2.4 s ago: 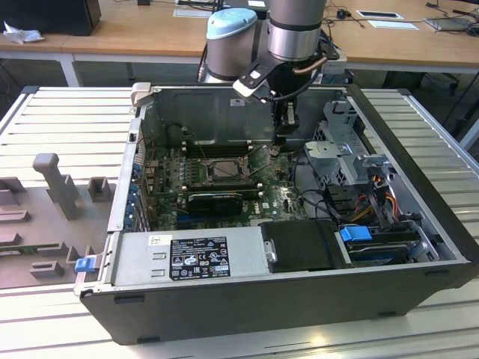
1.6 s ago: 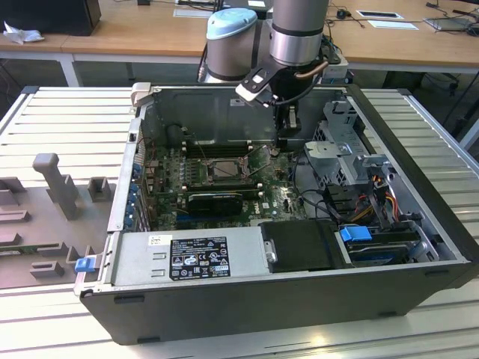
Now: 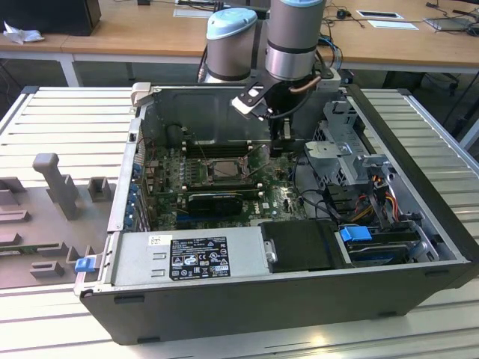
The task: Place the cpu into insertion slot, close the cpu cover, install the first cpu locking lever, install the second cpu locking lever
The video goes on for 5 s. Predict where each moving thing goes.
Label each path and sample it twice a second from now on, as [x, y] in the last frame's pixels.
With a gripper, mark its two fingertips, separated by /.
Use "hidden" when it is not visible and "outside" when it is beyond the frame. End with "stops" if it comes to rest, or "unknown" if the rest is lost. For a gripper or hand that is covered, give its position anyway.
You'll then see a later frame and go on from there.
gripper: [275, 157]/[275, 157] [272, 157]/[272, 157] [270, 157]/[270, 157] [268, 157]/[268, 157] [268, 157]/[268, 157] [267, 157]/[267, 157] stops

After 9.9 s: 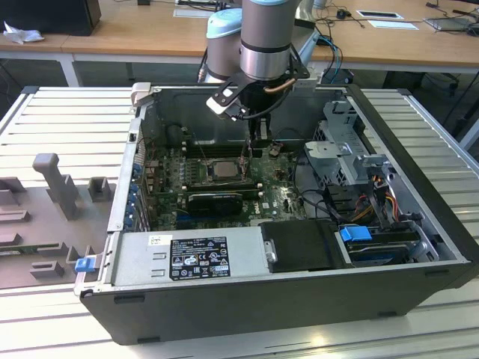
metal CPU socket cover: [245, 156] [245, 156] [244, 156] [244, 156] [243, 156] [242, 156] [241, 156] [237, 160] [232, 163] [228, 167] [226, 168]
gripper: [256, 157]/[256, 157] [255, 157]/[255, 157] [255, 157]/[255, 157] [254, 157]/[254, 157] [253, 157]/[253, 157] [253, 157]/[253, 157] [251, 157]/[251, 157] [250, 158]/[250, 157] [248, 160]/[248, 160] [239, 162]/[239, 162] [232, 162]/[232, 162]

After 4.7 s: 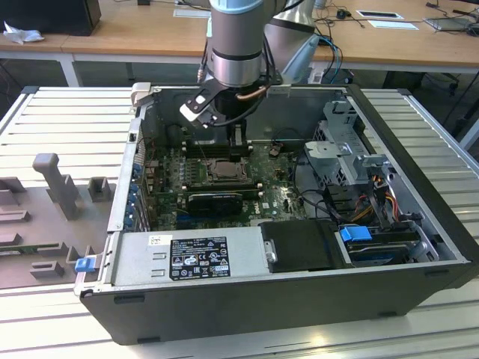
gripper: [235, 162]/[235, 162] [230, 162]/[230, 162] [227, 162]/[227, 162] [226, 162]/[226, 162] [227, 154]/[227, 154] [227, 147]/[227, 146] [228, 139]/[228, 139] stops

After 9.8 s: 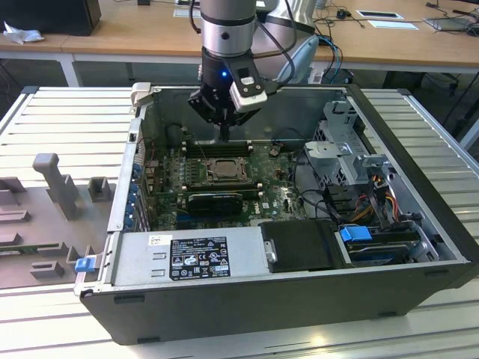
gripper: [225, 140]/[225, 140] [225, 140]/[224, 140] [224, 140]/[224, 140] [223, 140]/[223, 141] [218, 141]/[218, 141] [218, 142]/[218, 142] [213, 143]/[213, 143] [201, 144]/[200, 144] [189, 145]/[188, 145] [189, 142]/[188, 142] [191, 141]/[191, 141]

